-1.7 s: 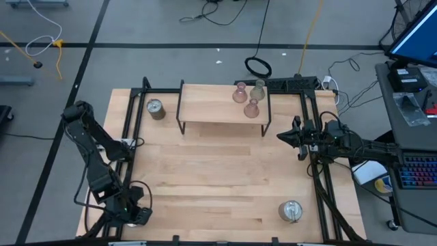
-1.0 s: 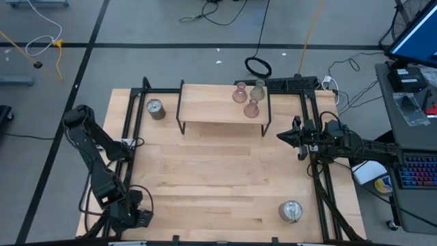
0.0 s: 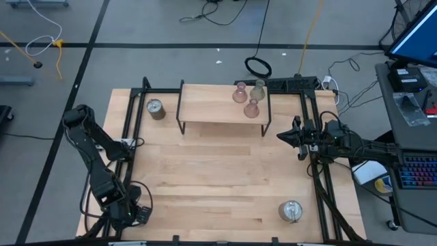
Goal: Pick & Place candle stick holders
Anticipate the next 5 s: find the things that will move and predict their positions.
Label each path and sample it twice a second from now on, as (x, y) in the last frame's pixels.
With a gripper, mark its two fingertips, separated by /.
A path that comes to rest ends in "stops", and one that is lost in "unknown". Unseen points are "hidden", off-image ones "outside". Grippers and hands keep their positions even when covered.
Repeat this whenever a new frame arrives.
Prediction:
robot's left gripper: (130, 219)/(134, 220) (131, 218)/(134, 219) (127, 216)/(136, 219) (131, 216)/(138, 218) (132, 215)/(139, 217) (133, 218)/(140, 220) (132, 218)/(139, 221) (133, 218)/(139, 220) (126, 217)/(133, 220) (126, 210)/(133, 213) (125, 215)/(132, 218)

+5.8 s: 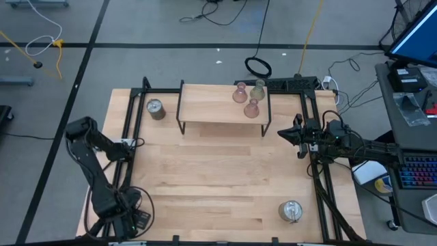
glass candle jar with silver lid: (138, 219) (139, 220) (139, 221) (142, 217) (155, 209) (174, 195) (188, 177) (198, 148) (200, 119) (200, 93) (198, 88)
robot's left gripper: (125, 215)/(132, 217) (126, 216)/(133, 218) (130, 216)/(132, 216) (135, 213)/(136, 213) (149, 205)/(150, 205) (166, 190)/(167, 190) (181, 174)/(182, 175) (190, 142)/(191, 143) (189, 108)/(190, 108) (192, 86)/(193, 87) (193, 81)/(194, 82)

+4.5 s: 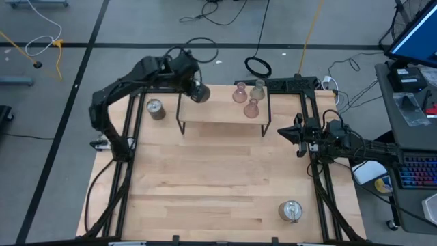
robot's left gripper: (192, 86)/(193, 87) (193, 81)/(194, 82) (192, 81)/(193, 82) (191, 83)/(192, 83) (192, 84)/(193, 84) (193, 86)/(195, 87) (193, 86)/(196, 88) (192, 84)/(197, 89) (192, 78)/(198, 83) (187, 71)/(194, 76) (183, 75)/(189, 80)

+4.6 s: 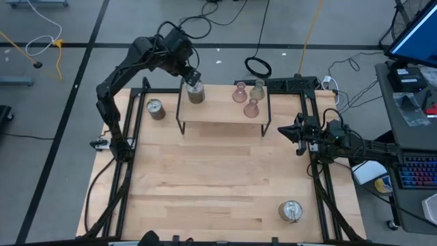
robot's left gripper: (186, 71)/(193, 75) (181, 77)/(188, 82) (183, 79)/(190, 84) (190, 90)/(196, 96) (194, 110)/(200, 116) (194, 128)/(201, 133) (188, 142)/(197, 146) (169, 143)/(178, 145) (155, 121)/(164, 121) (141, 108)/(150, 107) (137, 99)/(145, 97)

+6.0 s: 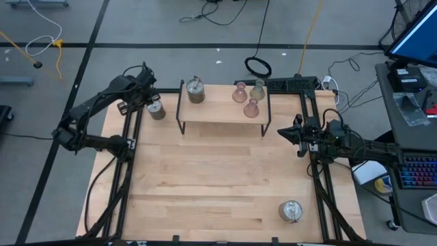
glass candle jar with silver lid: (156, 109) (156, 109) (156, 109) (156, 110) (156, 111) (156, 111) (156, 111) (156, 111) (154, 111) (150, 105) (156, 100)
robot's left gripper: (138, 108)/(146, 105) (143, 107)/(150, 103) (144, 110)/(151, 106) (142, 112)/(149, 108) (141, 113)/(147, 110) (144, 111)/(146, 110) (146, 110)/(146, 110) (147, 110)/(147, 110) (146, 107)/(146, 107) (137, 104)/(137, 104) (140, 96)/(140, 96)

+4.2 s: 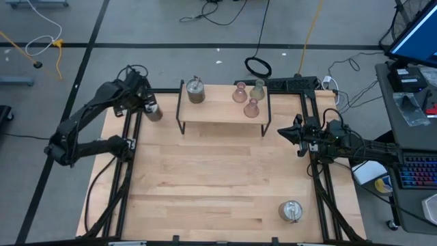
glass candle jar with silver lid: (153, 111) (149, 102) (160, 98) (184, 102) (195, 108) stops
robot's left gripper: (143, 108)/(143, 108) (136, 100)/(136, 100) (148, 95)/(148, 95) (171, 95)/(171, 95) (184, 100)/(184, 100) stops

